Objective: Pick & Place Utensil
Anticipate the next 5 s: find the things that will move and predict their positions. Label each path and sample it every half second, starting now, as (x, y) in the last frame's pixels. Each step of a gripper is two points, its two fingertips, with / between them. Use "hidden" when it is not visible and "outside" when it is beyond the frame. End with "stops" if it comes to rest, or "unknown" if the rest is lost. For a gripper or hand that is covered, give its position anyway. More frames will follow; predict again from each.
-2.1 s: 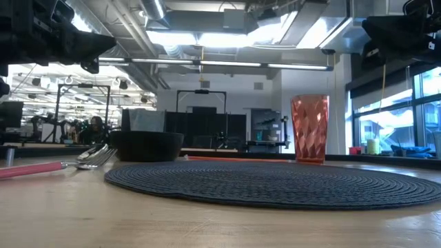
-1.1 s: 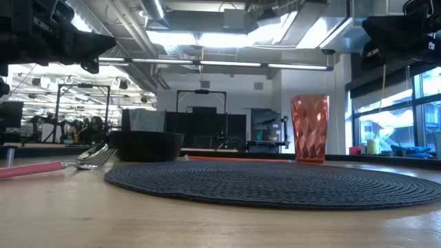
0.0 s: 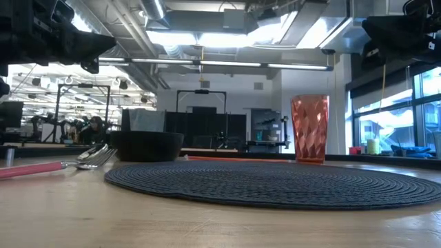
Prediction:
black bowl: (147, 146) (147, 146) (147, 146) (147, 146) (147, 146) (147, 146) (147, 146) (147, 146) (147, 146) (158, 116) (168, 93)
robot's left gripper: (117, 42)/(117, 42) (117, 41)/(117, 41) (122, 44)/(122, 44) (137, 42)/(137, 42) (166, 79)/(167, 77) (158, 118)/(160, 116) (154, 136)/(156, 139) (152, 150)/(153, 155) (151, 155)/(151, 155) (157, 126)/(157, 126) (168, 70)/(168, 70)

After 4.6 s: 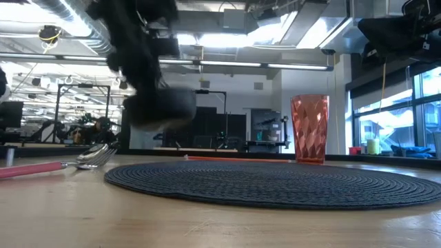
black bowl: (161, 110) (170, 89) (179, 68) (189, 47) (214, 79) (240, 111) (265, 143) (264, 147) stops
robot's left gripper: (163, 108)/(163, 108) (165, 66)/(165, 65) (152, 64)/(152, 64) (197, 40)/(197, 40) (238, 95)/(237, 95) (256, 132)/(255, 132) (251, 155)/(251, 155) (252, 158)/(251, 158) (257, 127)/(250, 129) outside outside

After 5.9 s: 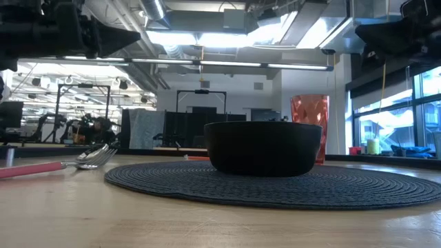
red translucent cup: (310, 129) (310, 129) (310, 129) (310, 129) (310, 129) (309, 122) (307, 115) (318, 106) (330, 112) (331, 119) (329, 120)
robot's left gripper: (141, 36)/(141, 36) (141, 45)/(141, 45) (142, 49)/(142, 49) stops
robot's right gripper: (358, 34)/(357, 34) (321, 41)/(321, 41) (300, 65)/(297, 65) (313, 83)/(305, 84) (309, 105)/(303, 105) (309, 115)/(306, 114) (313, 107)/(312, 107) (325, 85)/(324, 85) (338, 90)/(337, 90) (341, 103)/(339, 104) (349, 100)/(336, 102)

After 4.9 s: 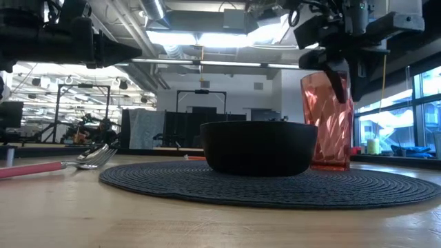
red straw: (239, 160) (239, 160) (239, 160) (239, 160) (239, 160) (239, 160) (239, 160) (239, 160) (237, 160) (230, 152) (230, 107)
robot's right gripper: (350, 104)/(338, 105) (328, 56)/(316, 60) outside (225, 60)/(226, 62) (209, 120)/(211, 122) (205, 135)/(210, 139) (213, 151)/(218, 154) (216, 156)/(219, 157) (216, 160)/(218, 159) (215, 159)/(215, 159) (203, 93)/(203, 93)

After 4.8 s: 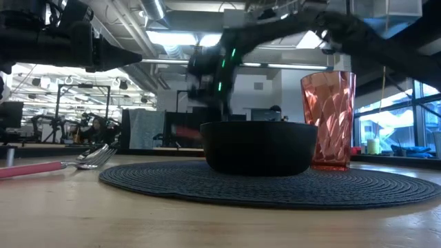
red straw: (222, 140) (243, 57) (273, 6) (303, 17) (313, 46) (316, 69) (319, 81) (317, 87) (313, 91) stops
robot's right gripper: (207, 131)/(207, 131) (211, 28)/(211, 28) outside outside (306, 10)/(306, 10) (307, 43)/(307, 43) (311, 66)/(311, 66) (314, 58)/(310, 62) (327, 5)/(321, 13) outside outside

